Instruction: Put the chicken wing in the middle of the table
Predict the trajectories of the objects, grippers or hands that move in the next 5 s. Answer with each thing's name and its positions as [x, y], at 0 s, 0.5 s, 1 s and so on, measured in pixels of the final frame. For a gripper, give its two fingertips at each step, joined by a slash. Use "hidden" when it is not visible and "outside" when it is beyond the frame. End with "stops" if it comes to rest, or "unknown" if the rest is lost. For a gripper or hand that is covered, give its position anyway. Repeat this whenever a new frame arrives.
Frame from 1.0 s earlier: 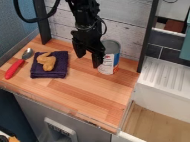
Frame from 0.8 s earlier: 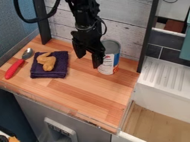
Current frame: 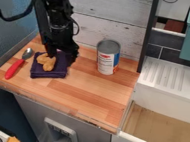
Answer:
tan chicken wing: [47, 61] [47, 61] [47, 61] [47, 62] [47, 63] [53, 56] [69, 70] [72, 82] [74, 89] [76, 88] [77, 87]
black robot gripper: [51, 57]/[69, 66] [42, 57]/[60, 64] [36, 61]/[55, 68] [39, 65]/[54, 69] [41, 67]/[53, 70] [48, 60]/[60, 64] [64, 71]/[75, 78] [66, 84]/[77, 91] [67, 92]/[78, 99] [68, 89]/[81, 97] [68, 78]/[84, 88]

